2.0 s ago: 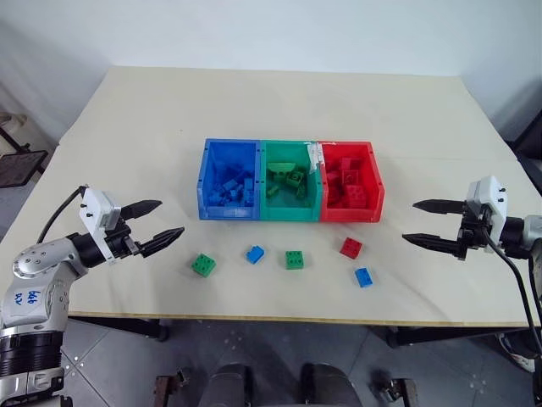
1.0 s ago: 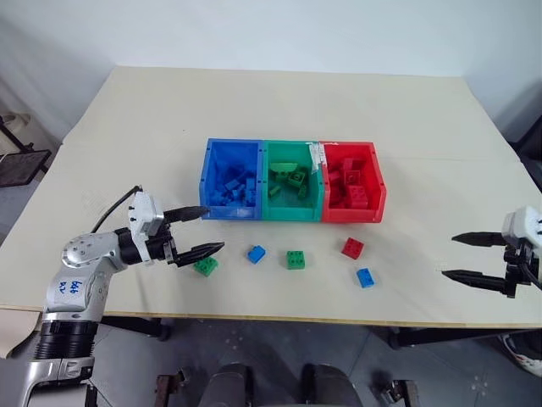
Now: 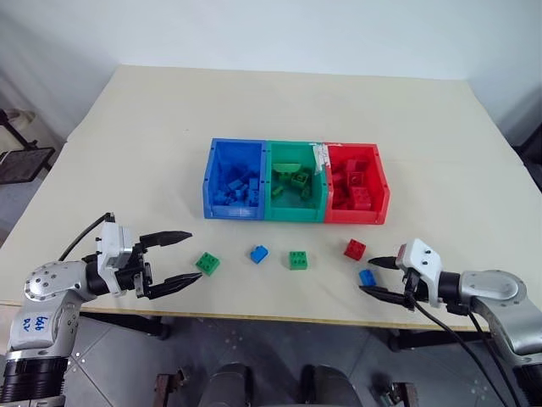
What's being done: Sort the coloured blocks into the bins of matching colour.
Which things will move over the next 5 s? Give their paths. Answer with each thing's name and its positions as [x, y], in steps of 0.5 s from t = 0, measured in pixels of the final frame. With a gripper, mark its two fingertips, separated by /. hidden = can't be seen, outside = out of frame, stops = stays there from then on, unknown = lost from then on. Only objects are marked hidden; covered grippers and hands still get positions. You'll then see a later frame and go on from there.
blue block: [368, 278] [317, 236] [266, 195] [231, 173] [238, 182] [239, 182] [240, 181] [241, 181] [238, 181] stops
red block: [355, 249] [352, 249] [349, 249] [346, 248] [348, 248] [348, 248] [349, 248] [352, 240] [361, 202] [346, 172] [329, 185]
left gripper: [192, 235]/[202, 275] [188, 228]/[200, 267] [184, 221]/[198, 260] [182, 217]/[196, 255] [183, 218]/[197, 256] [181, 229]/[190, 269] [172, 234]/[179, 277] [171, 229]/[178, 271] [174, 229]/[181, 271] [199, 227]/[202, 269] [210, 230]/[210, 273]
right gripper: [368, 261]/[359, 287] [318, 223]/[308, 246] [269, 185]/[257, 204] [242, 163]/[230, 184] [304, 172]/[292, 209] [400, 227]/[392, 261] [392, 231]/[379, 263] [351, 226]/[337, 252] [363, 192]/[346, 210] [348, 163]/[330, 177] [355, 166]/[338, 190]

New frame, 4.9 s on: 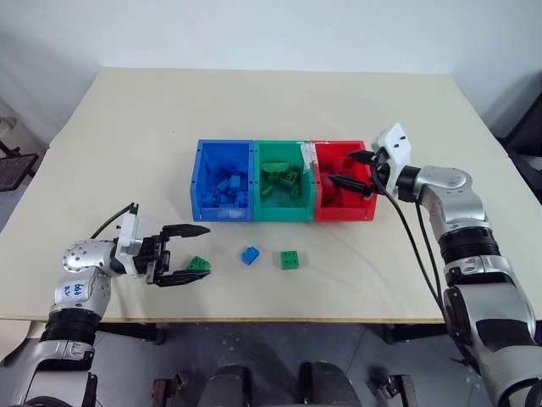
blue block: [235, 182] [240, 182] [240, 181] [241, 181] [241, 181] [237, 182] [237, 182] [236, 182] [240, 182] [244, 181] [247, 181]
red block: [328, 185] [333, 184] [332, 183] [333, 183] [334, 183] [329, 184] [330, 184] [328, 186] [331, 188] [336, 189] [338, 190]
green block: [290, 259] [293, 259] [293, 259] [294, 260] [299, 257] [300, 180] [277, 189] [270, 196] [274, 196] [278, 196] [281, 196]
small blue block: [250, 255] [254, 255] [253, 254] [254, 254] [255, 254] [251, 255] [251, 255] [250, 255] [253, 255] [257, 254] [262, 252]
left gripper: [210, 230]/[211, 272] [207, 233]/[208, 275] [203, 234]/[204, 275] [198, 240]/[198, 284] [191, 246]/[193, 292] [192, 247]/[195, 293] [191, 249]/[194, 296] [174, 250]/[183, 295] [208, 239]/[226, 280] [246, 235]/[266, 267] [254, 239]/[271, 261]
right gripper: [347, 154]/[329, 176] [387, 215]/[375, 246] [406, 233]/[398, 269] [337, 243]/[332, 272] [286, 249]/[284, 270] [296, 170]/[285, 189] [299, 158]/[288, 191] [351, 196]/[347, 231] [371, 211]/[371, 247] stops

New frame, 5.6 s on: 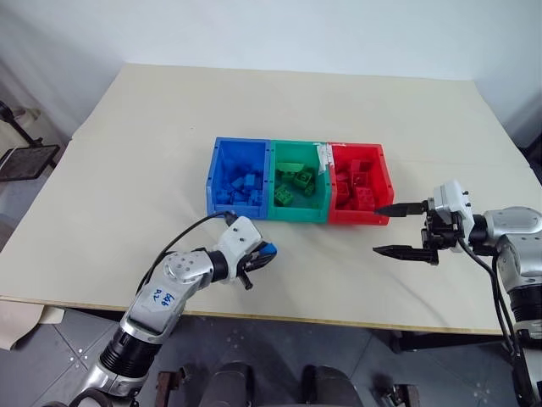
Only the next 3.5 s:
small blue block: [267, 249] [240, 184] [232, 177] [228, 184] [224, 185] [226, 185] [230, 184] hidden
green block: hidden [210, 262] [209, 262] [207, 263] [204, 264] [206, 264] [224, 227] [285, 182]
left gripper: [263, 243]/[276, 253] [234, 175]/[253, 183] [203, 197]/[225, 216] [163, 258]/[182, 293] [170, 248]/[193, 278] [205, 248]/[228, 271] [223, 216]/[242, 232] [284, 171]/[300, 187]
right gripper: [374, 211]/[373, 248] [378, 211]/[375, 248] [377, 206]/[373, 244] [373, 203]/[369, 240] [368, 202]/[366, 237] [372, 210]/[369, 247] [374, 210]/[372, 247] [378, 213]/[374, 250]

